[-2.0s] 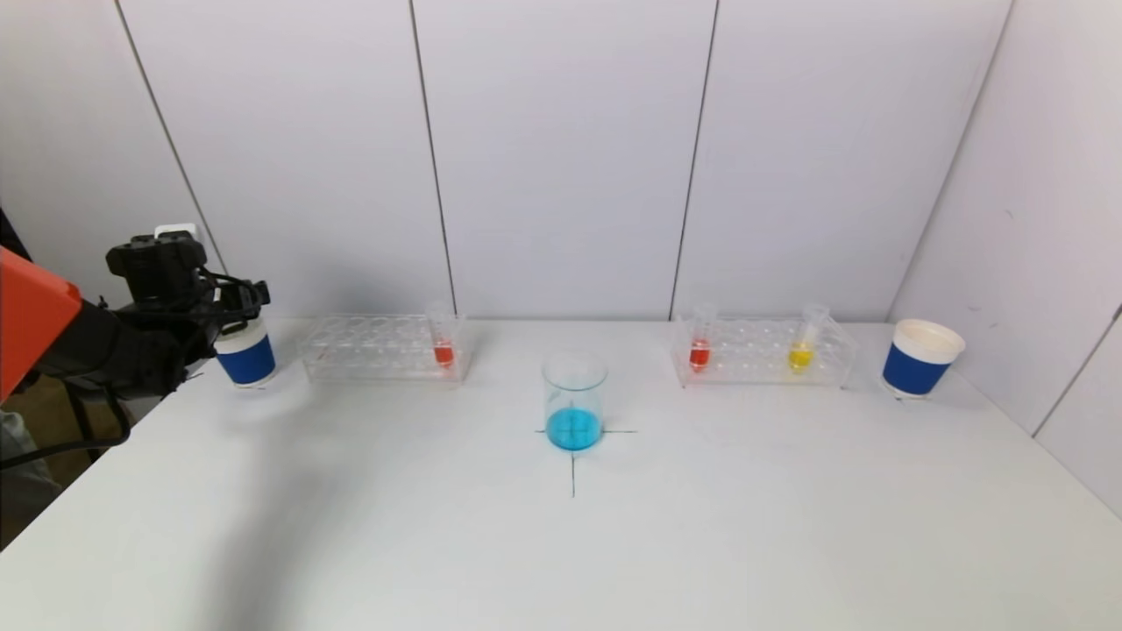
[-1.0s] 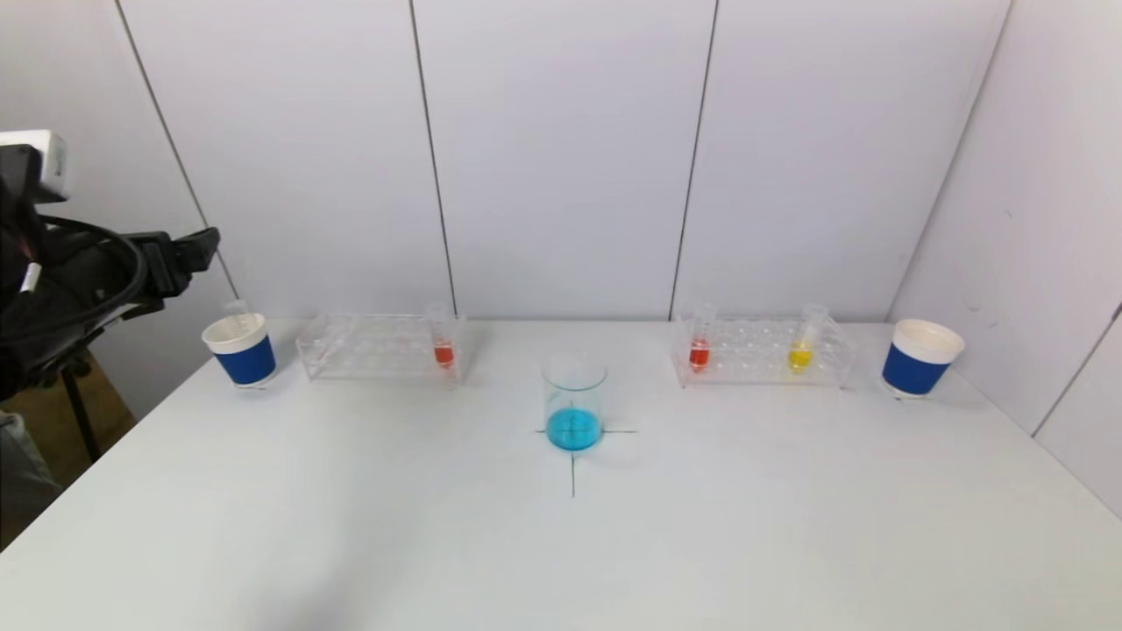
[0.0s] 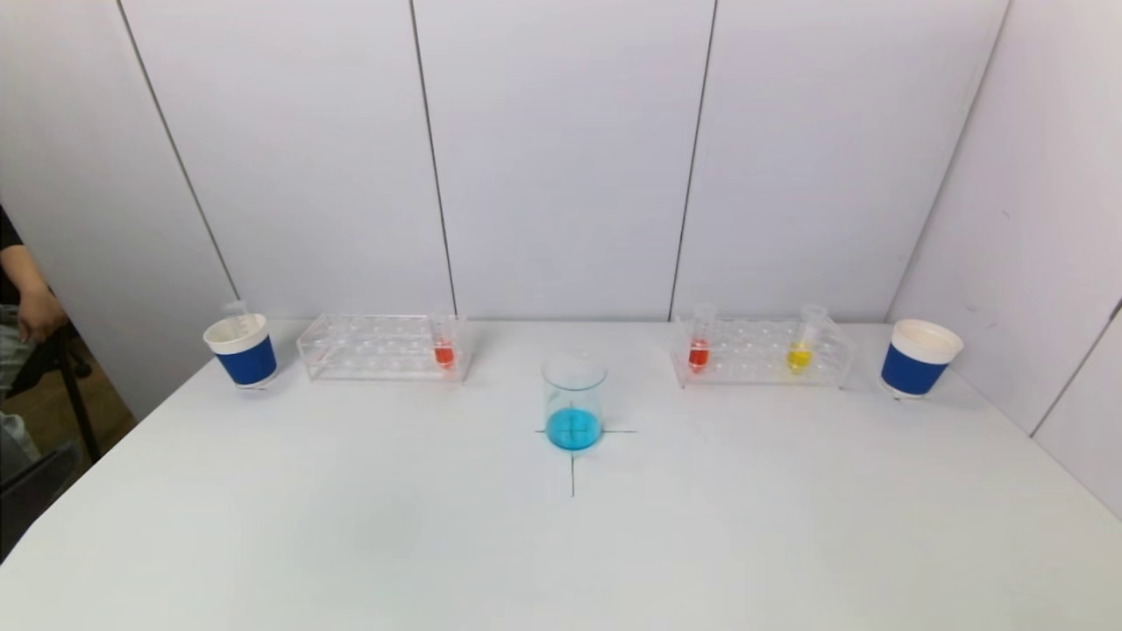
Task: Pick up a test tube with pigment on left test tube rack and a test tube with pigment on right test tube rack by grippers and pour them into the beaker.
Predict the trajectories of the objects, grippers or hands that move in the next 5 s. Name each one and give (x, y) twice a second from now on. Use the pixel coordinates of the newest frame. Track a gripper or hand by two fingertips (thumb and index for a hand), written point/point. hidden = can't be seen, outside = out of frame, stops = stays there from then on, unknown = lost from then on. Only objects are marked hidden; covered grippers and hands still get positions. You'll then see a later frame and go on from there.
robot's left gripper: outside/(41, 449) outside/(7, 594) outside outside outside stops

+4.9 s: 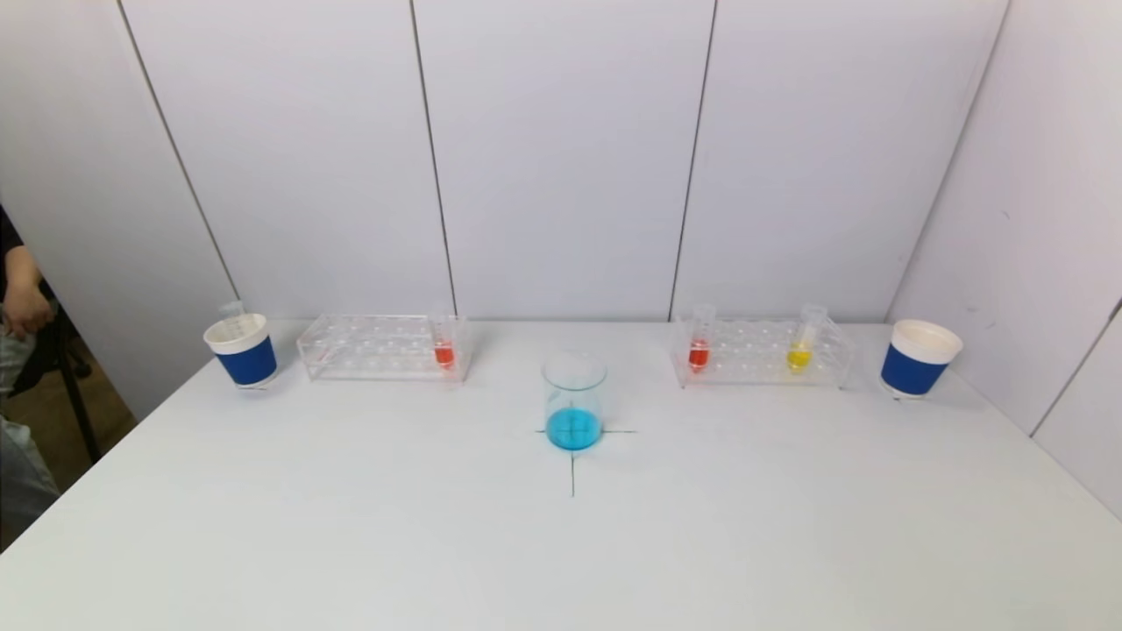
robot's right gripper: outside outside outside outside (964, 174)/(1103, 180) (811, 210)/(926, 212) (747, 267)/(846, 268) (714, 302)/(803, 302) (697, 326)/(780, 328) (691, 326)/(769, 330) (687, 325)/(762, 330)

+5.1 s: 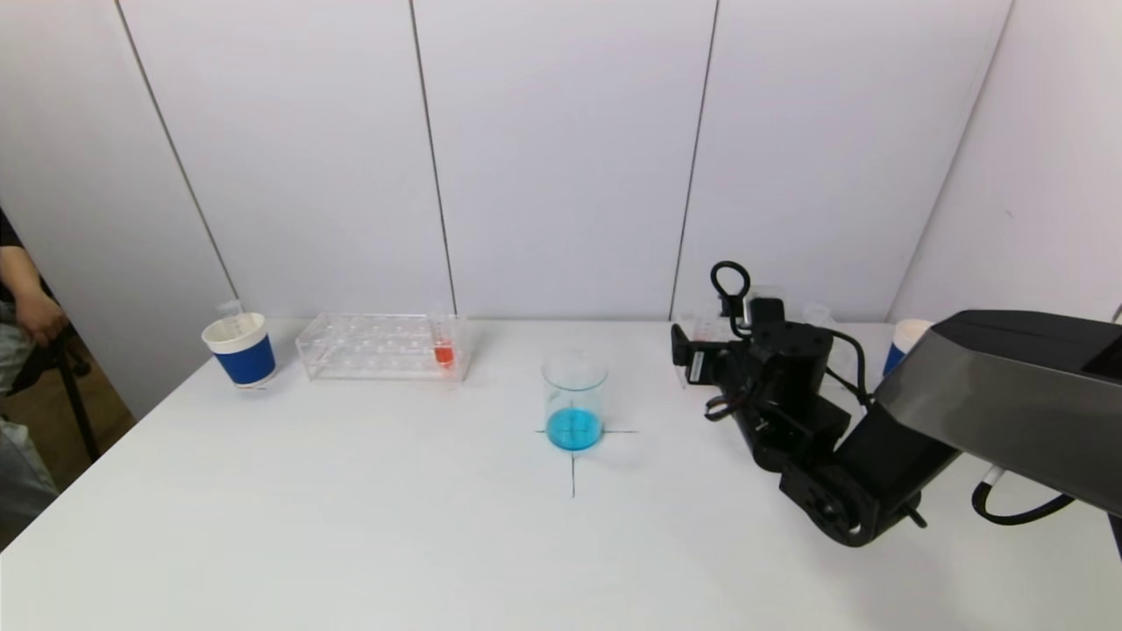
robot's right gripper: (685, 323)/(760, 328) (687, 313)/(760, 320) (682, 307)/(754, 313) (674, 303)/(744, 308) (670, 305)/(739, 309) (675, 303)/(744, 307) (677, 302)/(745, 306) (676, 302)/(743, 305) (676, 302)/(744, 305) (691, 305)/(728, 307) (702, 306)/(718, 307)

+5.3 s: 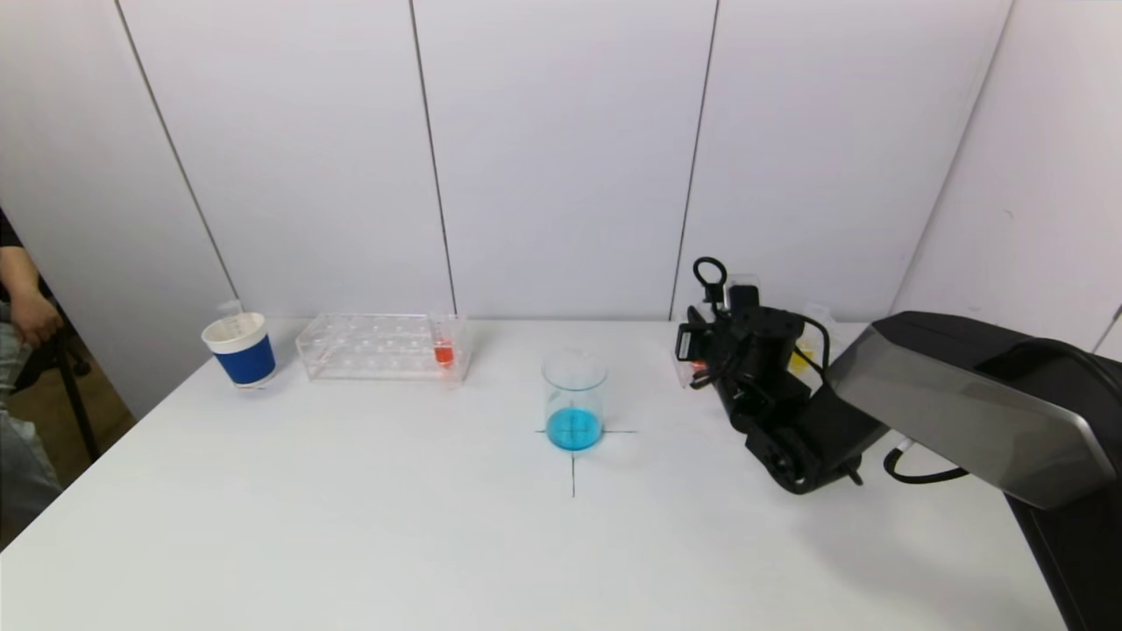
test tube with red pigment: (701, 340) (704, 334) (711, 315) (720, 290) (717, 246) (714, 203) (694, 178) (657, 200) (621, 232) (610, 250) (599, 269)
robot's right gripper: (702, 306)/(718, 307) (704, 298)/(721, 298) (710, 279)/(728, 280) (721, 252)/(740, 251) (726, 203)/(746, 202) (704, 156)/(725, 153) (673, 140)/(691, 129) (620, 175)/(634, 160) (592, 213)/(601, 195) (575, 241)/(582, 222) (574, 268)/(578, 250)

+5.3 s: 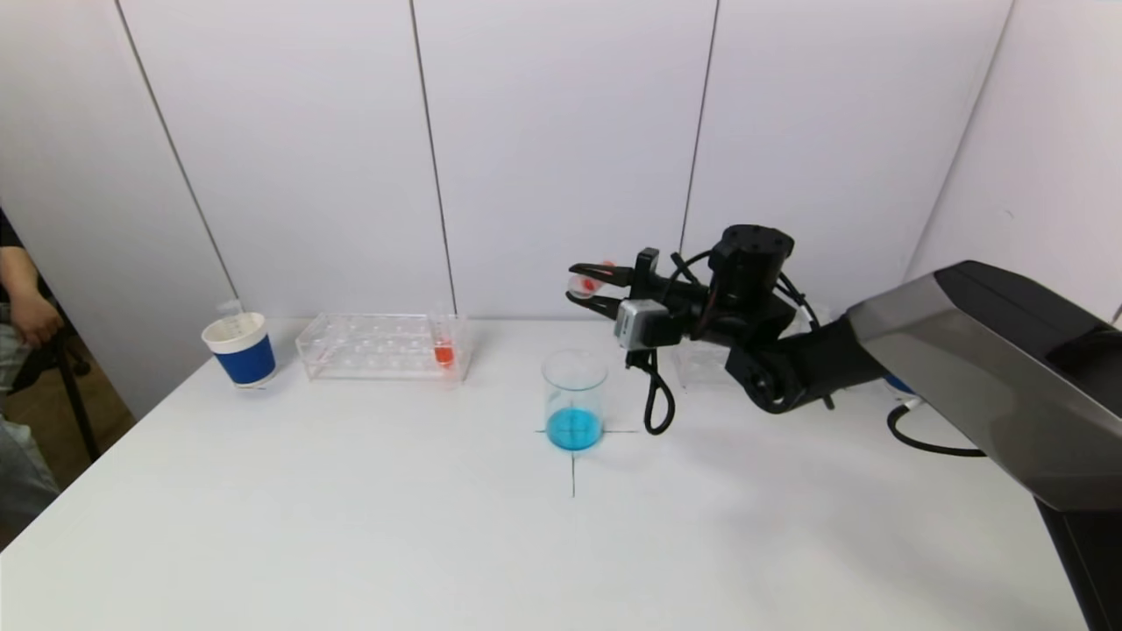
test tube with red pigment: (593, 279) (589, 288) (587, 294) (586, 296) (589, 295) (589, 293) (588, 293) (585, 293) (585, 290) (592, 268) (617, 228)
robot's right gripper: (571, 280)/(575, 261) (570, 290)/(573, 272) (568, 298)/(570, 281) (566, 301)/(568, 284) (571, 298)/(573, 282) (572, 297)/(573, 281) (571, 298)/(572, 282) (569, 297)/(569, 282) (565, 296)/(567, 280) (571, 255)/(579, 236) (591, 204)/(606, 189)

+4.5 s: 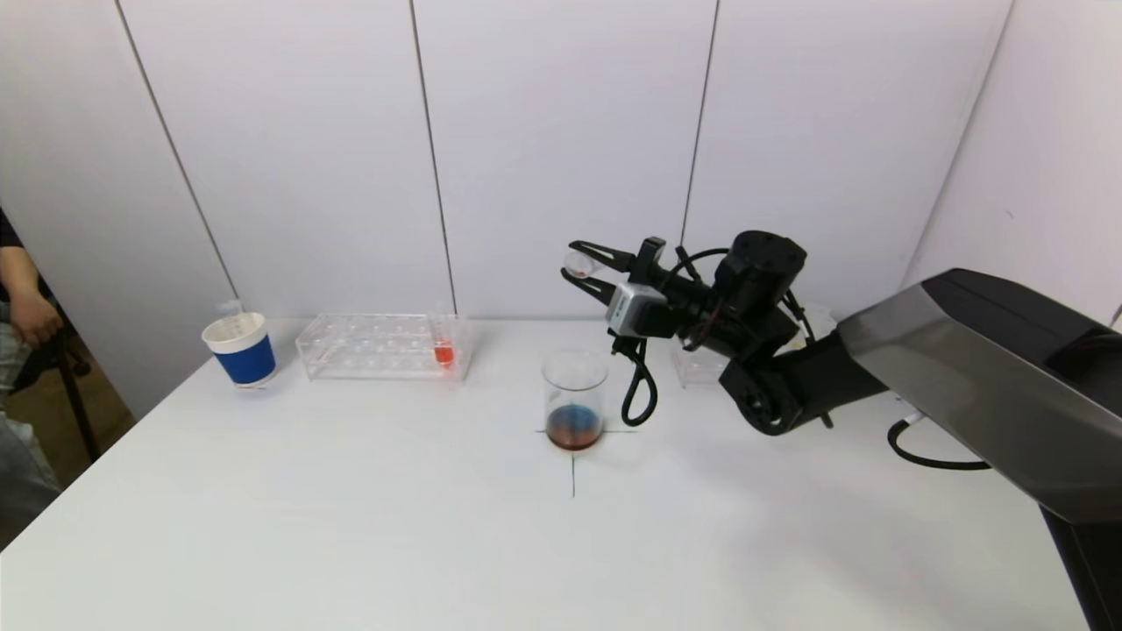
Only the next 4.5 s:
test tube with red pigment: (591, 270) (613, 232) (664, 167) (718, 121) (804, 103) (862, 116) (909, 139) (956, 163) (954, 209) (955, 251)
human hand: (19, 333)/(35, 345) (19, 333)/(35, 345) (19, 333)/(35, 345) (17, 333)/(30, 345) (3, 329)/(13, 340) (0, 328)/(9, 339) (0, 329)/(10, 339) (0, 329)/(11, 340) (0, 331)/(14, 343) outside
robot's right gripper: (570, 257)/(577, 238) (590, 209)/(604, 193) (639, 122)/(658, 111) (707, 77)/(729, 71) (792, 52)/(816, 49) (904, 36)/(930, 34) (962, 65)/(988, 65) (961, 120)/(985, 121) (960, 170)/(983, 172) (959, 211)/(981, 214)

